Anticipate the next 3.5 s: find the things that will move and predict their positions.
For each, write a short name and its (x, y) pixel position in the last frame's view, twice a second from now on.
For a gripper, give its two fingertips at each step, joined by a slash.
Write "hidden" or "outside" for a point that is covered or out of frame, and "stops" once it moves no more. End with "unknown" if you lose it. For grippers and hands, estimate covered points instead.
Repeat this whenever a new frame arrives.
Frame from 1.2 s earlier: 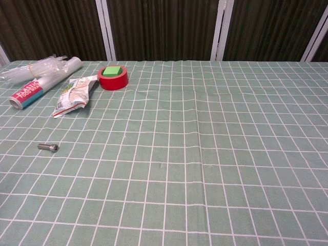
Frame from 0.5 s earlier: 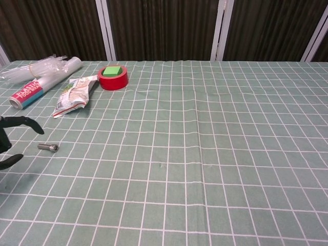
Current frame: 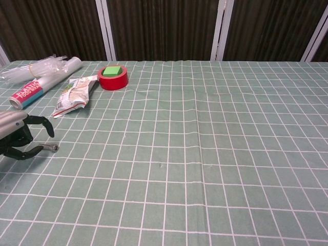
metal bolt: (49, 148) (49, 148) (48, 148) (49, 148) (52, 147) (57, 147) (60, 149) (60, 149)
robot gripper: (53, 137)/(43, 147) (47, 142)/(41, 150) (44, 144)/(40, 150) (43, 144)/(40, 150) (44, 142)/(42, 147) (52, 140)/(48, 145) (58, 125)/(47, 142) (55, 106)/(36, 136)

